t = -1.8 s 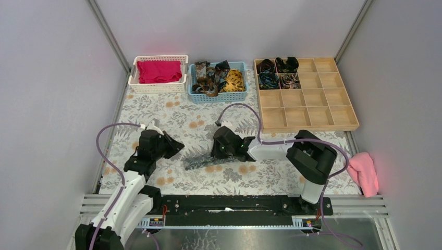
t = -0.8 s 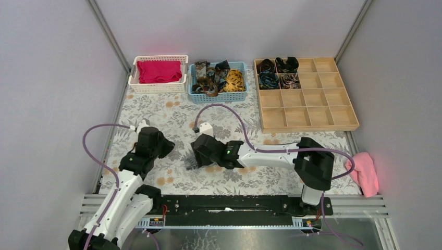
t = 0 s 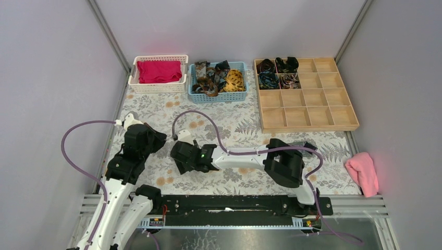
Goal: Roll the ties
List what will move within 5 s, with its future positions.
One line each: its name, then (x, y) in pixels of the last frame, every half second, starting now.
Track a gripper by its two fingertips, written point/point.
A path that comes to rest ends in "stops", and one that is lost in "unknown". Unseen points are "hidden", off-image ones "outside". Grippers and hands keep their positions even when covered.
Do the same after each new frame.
robot's left gripper: (166, 135)/(166, 135) (165, 135)/(165, 135) (167, 135)/(167, 135) (168, 135)/(168, 135) (180, 138)/(180, 138) (191, 133)/(191, 133) (200, 132)/(200, 132) (188, 132)/(188, 132) (205, 149)/(205, 149) (202, 152)/(202, 152) (201, 148)/(201, 148)
robot's right gripper: (181, 167)/(193, 160) (181, 170)/(193, 164) (186, 164)/(193, 161) (193, 160)/(195, 159) (200, 156)/(201, 156) (198, 152)/(199, 151) (200, 149)/(200, 149) (197, 149)/(197, 148) (194, 144)/(195, 144) stops

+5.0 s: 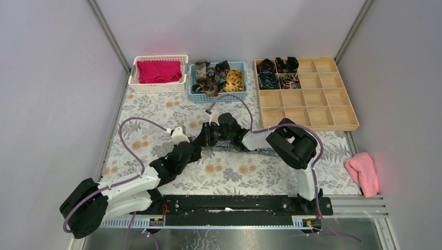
robot's left gripper: (201, 148)/(201, 148) (197, 149)/(197, 149) (194, 147)/(194, 147) (179, 128)/(179, 128) (172, 133)/(172, 133) (173, 137)/(173, 137) (176, 134)/(176, 134) (177, 135)/(177, 135) (178, 134)/(178, 134) (179, 133)/(179, 133) (184, 134)/(184, 134)
robot's right gripper: (193, 144)/(193, 143) (193, 144)/(193, 144) (190, 142)/(191, 142) (185, 141)/(192, 139) (195, 141)/(201, 139) (199, 148)/(200, 148) (203, 150)/(204, 149) (203, 145)/(204, 145) (199, 145)/(205, 143) (194, 138)/(197, 137) (195, 139)/(198, 138)

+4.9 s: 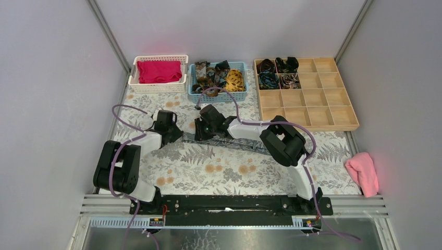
grey patterned tie: (251, 145) (252, 145) (253, 145) (254, 145) (256, 146) (256, 146) (258, 145) (260, 144) (261, 144) (263, 145) (265, 146)
robot's left gripper: (182, 133)/(182, 133) (188, 136)/(188, 136) (191, 131)/(191, 131) (195, 126)/(195, 126) (191, 128)/(191, 128) (191, 133)/(191, 133) (195, 132)/(195, 132) (205, 130)/(205, 130) (208, 128)/(208, 128) (210, 128)/(210, 128) (212, 129)/(212, 129)
robot's right gripper: (196, 139)/(198, 138) (195, 137)/(198, 137) (195, 137)/(198, 136) (198, 137)/(200, 136) (206, 139)/(210, 138) (212, 139)/(214, 139) (209, 136)/(211, 135) (208, 134)/(210, 134) (209, 134)/(212, 134) (214, 135)/(219, 135) (221, 135)/(221, 135)

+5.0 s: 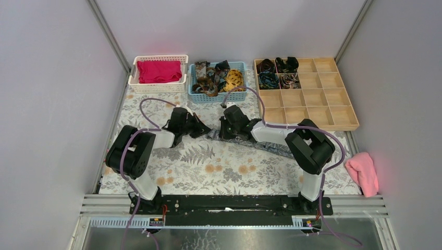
robot's left gripper: (212, 129)/(212, 129) (215, 129)/(215, 129) (221, 129)/(221, 129) (222, 129)/(222, 129) (223, 128)/(223, 128) (223, 128)/(223, 128) (223, 128)/(223, 128) (223, 128)/(223, 128) (223, 127)/(223, 127) (219, 119)/(219, 119) (217, 118)/(217, 118)
robot's right gripper: (220, 135)/(220, 135) (226, 135)/(226, 135) (221, 134)/(221, 134) (226, 132)/(227, 132) (223, 133)/(228, 132) (222, 147)/(226, 148) (221, 142)/(224, 144) (220, 136)/(224, 139) (220, 136)/(221, 137) (217, 130)/(218, 131) (222, 127)/(223, 127)

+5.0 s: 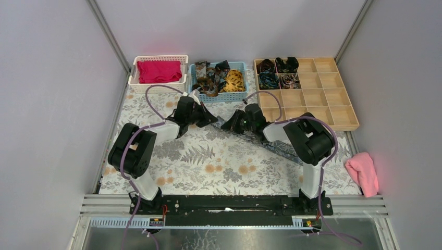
robot's left gripper: (217, 118)/(217, 118) (218, 121)/(218, 121) (222, 119)/(222, 119) (223, 119)/(223, 119) (224, 118)/(224, 118) (223, 116)/(223, 116) (212, 108)/(218, 106) (213, 117)/(219, 115) (210, 114)/(217, 112) (212, 112)/(218, 110) (218, 115)/(220, 114)
robot's right gripper: (222, 127)/(222, 127) (225, 127)/(226, 127) (225, 127)/(226, 128) (227, 122)/(231, 124) (227, 122)/(228, 123) stops

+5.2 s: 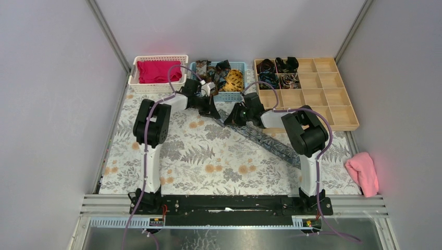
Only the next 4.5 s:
grey patterned tie: (268, 142) (265, 142) (259, 142) stops
robot's left gripper: (219, 116)/(219, 116) (214, 123)/(215, 123) (198, 135)/(198, 135) (190, 137)/(191, 137) (191, 135)/(192, 135) (192, 135)/(193, 135) (193, 134)/(194, 134) (204, 135)/(205, 135) (209, 133)/(210, 133) (209, 134)/(216, 134)
robot's right gripper: (225, 123)/(226, 123) (229, 125)/(231, 126) (219, 139)/(221, 139) (211, 135)/(212, 135) (204, 141)/(205, 142) (199, 138)/(200, 138) (199, 140)/(200, 140) (204, 139)/(204, 139) (208, 138)/(208, 138) (209, 137)/(209, 137)

